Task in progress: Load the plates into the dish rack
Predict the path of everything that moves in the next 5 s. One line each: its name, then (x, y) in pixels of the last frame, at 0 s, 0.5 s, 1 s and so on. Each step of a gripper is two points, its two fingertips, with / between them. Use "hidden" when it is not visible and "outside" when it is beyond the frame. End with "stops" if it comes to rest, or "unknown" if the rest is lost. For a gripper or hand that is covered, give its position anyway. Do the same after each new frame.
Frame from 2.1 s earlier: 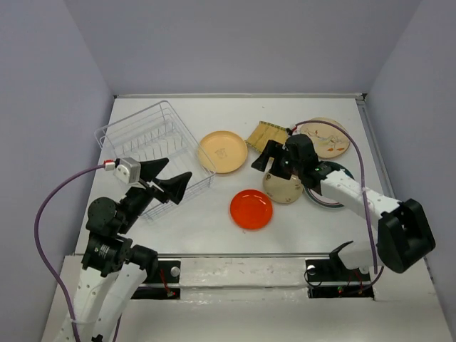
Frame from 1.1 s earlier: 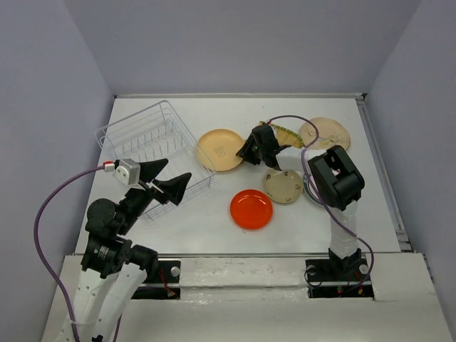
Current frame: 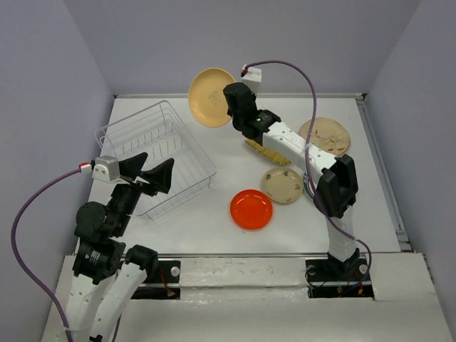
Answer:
plain yellow round plate: (212, 98) (172, 150) (186, 161) (202, 127) (183, 89) (185, 98) (187, 95) (185, 106) (181, 115) (177, 120) (177, 120)
white wire dish rack: (155, 158) (155, 158) (160, 157) (177, 148) stops
left gripper: (147, 153)/(174, 159) (129, 155)/(157, 157) (131, 155)/(159, 158) (137, 158)/(164, 160) (137, 158)/(165, 160) (135, 160)/(162, 160) (137, 160)/(165, 161) (138, 160)/(165, 162) stops
right gripper: (227, 108)/(230, 110) (195, 148)/(198, 150) (207, 155)/(210, 158) (222, 125)/(224, 127) (200, 99)/(204, 100) (191, 108)/(195, 105) (192, 105)/(196, 103) (190, 114)/(195, 112) (184, 123)/(191, 119) (177, 131)/(201, 119) (197, 126)/(211, 127)

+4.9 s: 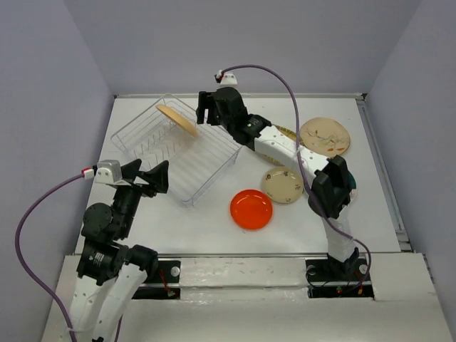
woven bamboo tray plate: (275, 142) (275, 142) (275, 142) (275, 142) (275, 142) (275, 142) (275, 140) (270, 141) (256, 145) (234, 169) (229, 179)
left gripper: (141, 160)/(168, 161) (142, 160)/(169, 161) (143, 159)/(170, 161) (144, 159)/(171, 162) (146, 159)/(173, 163) (151, 160)/(178, 164) (156, 158)/(182, 163) (166, 151)/(189, 158) (179, 141)/(198, 150) (198, 148)/(213, 158) (211, 164)/(216, 168)
right gripper: (199, 123)/(212, 125) (188, 147)/(200, 140) (191, 128)/(202, 126) (244, 140)/(256, 146) (288, 150)/(300, 162) (288, 150)/(299, 162) (290, 150)/(294, 154) (289, 142)/(292, 145) (280, 140)/(283, 142) (256, 154)/(258, 156) (246, 158)/(248, 160)

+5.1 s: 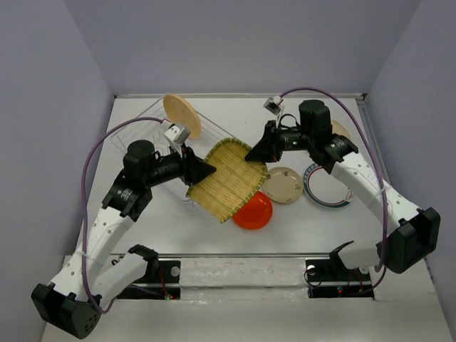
woven bamboo tray plate: (229, 180) (223, 176) (222, 171) (208, 149) (188, 119) (184, 111) (175, 116) (169, 116) (169, 123) stops
left gripper: (213, 167)/(217, 170) (211, 165)/(212, 166) (205, 159)/(213, 164) (162, 154)/(182, 157) (116, 157)/(144, 152) (124, 162)/(152, 158) (128, 160)/(156, 158) stops
right gripper: (244, 158)/(247, 160) (242, 158)/(247, 154) (241, 160)/(247, 152) (227, 139)/(229, 141) (205, 113)/(208, 114) (190, 107)/(194, 107) (176, 118)/(180, 115) (169, 121)/(174, 117) (168, 125)/(172, 122) (165, 125)/(178, 117) (169, 127)/(191, 115)

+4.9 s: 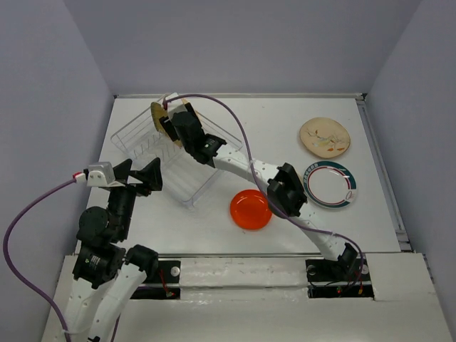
beige plate with bird pattern: (325, 138) (325, 138) (325, 138) (325, 137) (323, 136) (310, 125) (241, 98) (161, 127) (152, 130) (161, 117) (160, 126)
left gripper: (131, 159)/(159, 157) (132, 160)/(160, 158) (136, 159)/(164, 160) (139, 159)/(167, 160) (141, 159)/(169, 161) (141, 158)/(169, 159) (129, 163)/(156, 160) (94, 177)/(118, 167) (97, 176)/(122, 167) stops
right gripper: (162, 123)/(187, 106) (190, 139)/(202, 138) (309, 153)/(321, 164) (342, 145)/(350, 157) (335, 143)/(340, 152) (325, 134)/(327, 137) (262, 104)/(264, 106) (168, 126)/(172, 125) (150, 135)/(155, 132) (159, 126)/(164, 123) (158, 131)/(162, 128)

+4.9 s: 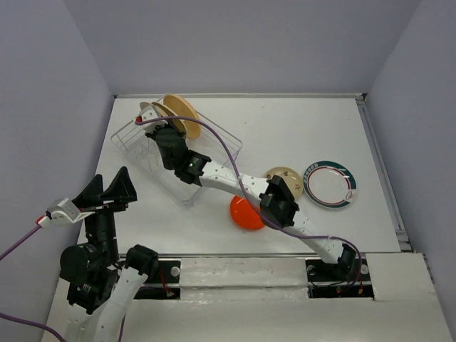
beige plate with bird pattern: (160, 124) (160, 133) (160, 135) (160, 135) (160, 135) (160, 135) (160, 135) (160, 135) (160, 135) (160, 135) hidden
white plate with green and red rim: (330, 185) (330, 185) (330, 185) (330, 185) (330, 185) (330, 184) (331, 178) (338, 151) (252, 108) (159, 121) (153, 129)
left gripper: (100, 175)/(125, 167) (100, 175)/(125, 167) (103, 172)/(129, 165) (132, 161)/(159, 159) (139, 161)/(167, 162) (137, 162)/(164, 165) (136, 162)/(163, 165) (137, 161)/(164, 163) (123, 164)/(150, 159) (105, 170)/(131, 160) (104, 170)/(131, 160)
right gripper: (158, 130)/(162, 127) (156, 138)/(161, 135) (156, 131)/(185, 114) (279, 149)/(289, 157) (351, 180)/(356, 204) (350, 193)/(355, 212) (344, 193)/(348, 201) (352, 168)/(354, 174) (277, 116)/(280, 121) (178, 120)/(182, 122) (154, 137)/(158, 134)

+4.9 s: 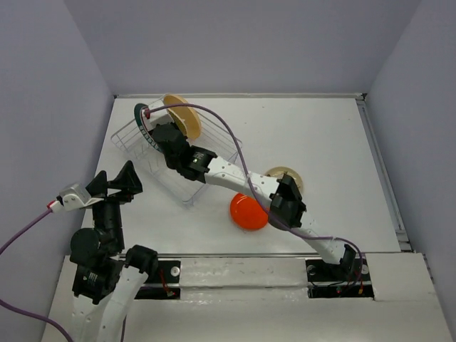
white plate with green and red rim: (152, 129) (153, 131) (154, 135) (155, 140) stops
small cream plate with dark motifs: (283, 185) (283, 185) (283, 185) (283, 185) (283, 185) (282, 185) (288, 175) (237, 159) (169, 145) (146, 149) (150, 136)
left gripper: (104, 170)/(130, 160) (106, 170)/(132, 160) (108, 169)/(133, 160) (110, 168)/(137, 160) (121, 163)/(149, 158) (125, 162)/(153, 159) (127, 162)/(154, 159) (122, 164)/(148, 159) (115, 165)/(142, 158) stops
right gripper: (154, 136)/(158, 133) (153, 138)/(157, 135) (150, 140)/(162, 133) (166, 144)/(191, 133) (260, 169)/(271, 176) (296, 191)/(303, 199) (300, 186)/(303, 189) (247, 167)/(250, 169) (176, 150)/(179, 149) (147, 154)/(151, 151) (150, 144)/(154, 141)

